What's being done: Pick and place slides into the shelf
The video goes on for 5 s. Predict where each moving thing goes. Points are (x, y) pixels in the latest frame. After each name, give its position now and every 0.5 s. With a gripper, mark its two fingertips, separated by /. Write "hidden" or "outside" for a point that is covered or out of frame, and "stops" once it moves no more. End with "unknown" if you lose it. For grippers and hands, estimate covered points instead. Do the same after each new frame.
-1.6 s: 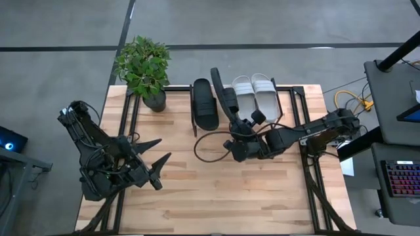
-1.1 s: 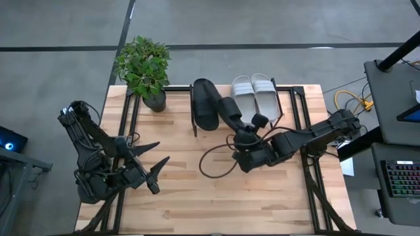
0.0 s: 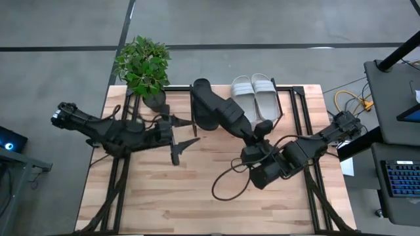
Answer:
black slide sandal: (222, 112) (221, 117) (220, 121) (219, 121) (218, 121) (212, 117) (210, 120) (208, 122) (209, 124) (208, 124) (209, 136)
robot's left gripper: (196, 122)/(200, 137) (205, 115)/(209, 128) (211, 115)/(212, 128) (217, 120)/(217, 129) (215, 125)/(215, 125) (210, 124)/(210, 124) (209, 128)/(209, 128) (208, 130)/(208, 130) (208, 136)/(208, 136) (208, 136)/(208, 136) (202, 145)/(202, 145)
robot's right gripper: (241, 131)/(241, 129) (242, 136)/(242, 135) (242, 137)/(242, 136) (241, 138)/(241, 137) (241, 138)/(242, 136) (248, 134)/(251, 127) (267, 134)/(272, 128) (266, 145)/(269, 140) (253, 150)/(255, 144) (248, 142)/(246, 136) (260, 147)/(258, 141)

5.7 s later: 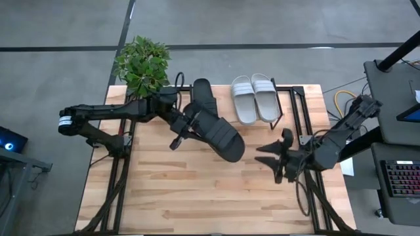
black slide sandal: (215, 132) (216, 131) (216, 131) (217, 131) (220, 128) (224, 122) (228, 114) (231, 105) stops
robot's left gripper: (208, 141)/(208, 141) (209, 140)/(209, 140) (209, 140)/(209, 140) (209, 140)/(209, 140) (212, 134)/(211, 136) (214, 114)/(211, 127) (198, 100)/(197, 115) (191, 108)/(189, 122) (193, 111)/(191, 125) stops
robot's right gripper: (255, 157)/(256, 150) (242, 163)/(243, 159) (239, 155)/(239, 148) (235, 155)/(235, 152) (236, 151)/(236, 150) (239, 145)/(239, 144) (239, 135)/(240, 134) (238, 122)/(239, 121) (231, 123)/(232, 122) (228, 125)/(229, 123) (231, 123)/(232, 122)

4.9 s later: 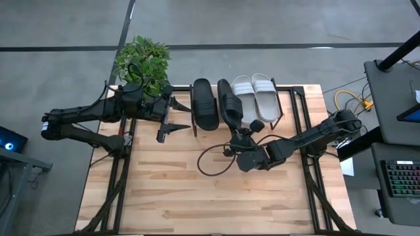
black slide sandal: (230, 106) (231, 106) (232, 107) (234, 107) (234, 110) (236, 115) (238, 120) (237, 121) (235, 119) stops
robot's right gripper: (230, 123)/(231, 122) (234, 123)/(235, 122) (236, 125)/(237, 123) (236, 124)/(237, 123) (234, 123)/(235, 122) (233, 132)/(234, 131) (239, 142)/(240, 141) (241, 144)/(242, 143) (235, 139)/(235, 138) (238, 135)/(238, 134) (238, 132)/(239, 131)

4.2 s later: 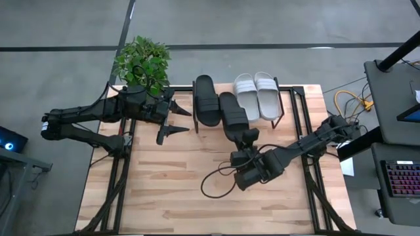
black slide sandal: (234, 118) (235, 117) (236, 116) (236, 115) (234, 112) (232, 110) (233, 104) (234, 107) stops
robot's right gripper: (235, 137)/(235, 135) (238, 132)/(239, 131) (238, 133)/(239, 132) (238, 132)/(238, 131) (235, 129)/(236, 127) (233, 128)/(233, 127) (231, 123)/(232, 122) (233, 124)/(233, 123) stops

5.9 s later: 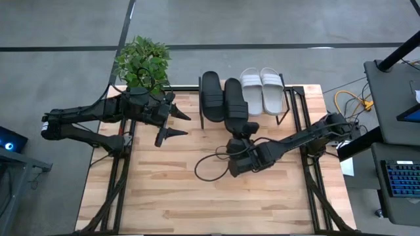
robot's right gripper: (233, 130)/(234, 129) (232, 129)/(232, 128) (236, 129)/(236, 128) (239, 132)/(239, 131) (236, 133)/(236, 132) (237, 134)/(237, 133) (236, 127)/(237, 126) (236, 128)/(237, 125) (236, 133)/(237, 129) (236, 135)/(238, 127) (235, 138)/(238, 130)

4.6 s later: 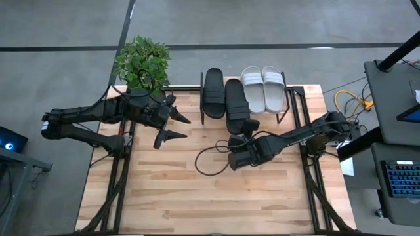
robot's left gripper: (190, 123)/(187, 136) (190, 123)/(187, 136) (192, 119)/(189, 132) (192, 114)/(192, 129) (183, 116)/(184, 130) (179, 116)/(181, 130) (176, 115)/(178, 129) (178, 117)/(180, 131) (178, 117)/(179, 130) (193, 129)/(194, 141) (187, 128)/(188, 137)
robot's right gripper: (235, 136)/(238, 128) (234, 139)/(237, 131) (227, 153)/(229, 144) (240, 152)/(240, 148) (256, 149)/(256, 149) (243, 141)/(243, 141) (259, 142)/(259, 142) (263, 132)/(263, 132) stops

